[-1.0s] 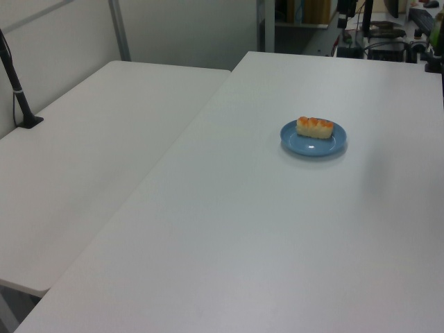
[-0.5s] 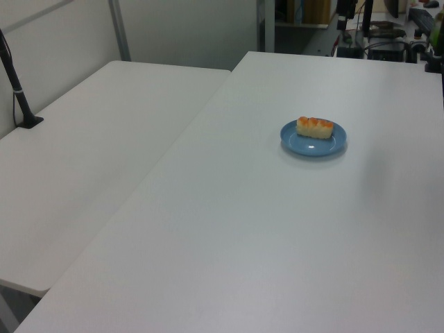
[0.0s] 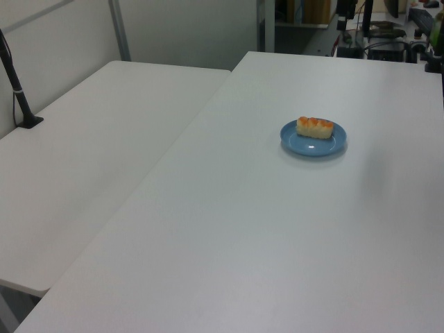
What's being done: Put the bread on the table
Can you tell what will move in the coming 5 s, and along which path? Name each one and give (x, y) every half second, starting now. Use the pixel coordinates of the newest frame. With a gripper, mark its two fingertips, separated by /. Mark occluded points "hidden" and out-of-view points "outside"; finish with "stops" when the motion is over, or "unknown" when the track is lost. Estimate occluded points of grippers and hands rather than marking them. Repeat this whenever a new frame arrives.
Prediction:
golden bread roll: (315, 128) (315, 128) (315, 128) (315, 128) (315, 128) (315, 128) (315, 128) (315, 128) (311, 127) (296, 120) (274, 112)
gripper: (349, 19)/(341, 30) (349, 23)/(341, 34) (349, 23)/(341, 34) (351, 23)/(343, 34) (355, 39)/(347, 50) (338, 74)/(329, 87) (327, 96)/(319, 110) (324, 112)/(316, 126) (317, 128)/(312, 137) (305, 110)/(303, 113) (278, 112)/(277, 114)

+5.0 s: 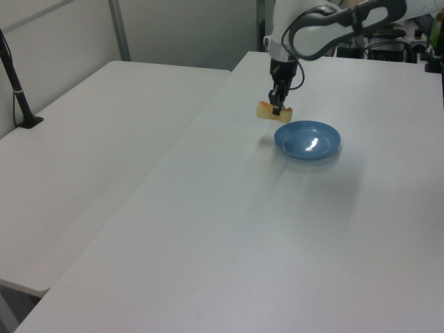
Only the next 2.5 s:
golden bread roll: (274, 112) (255, 121) (251, 134) stops
gripper: (279, 112)/(277, 114) (258, 123)/(257, 124) (255, 134)/(253, 137) (259, 120)/(248, 135) (272, 92)/(258, 105) (322, 40)/(306, 51)

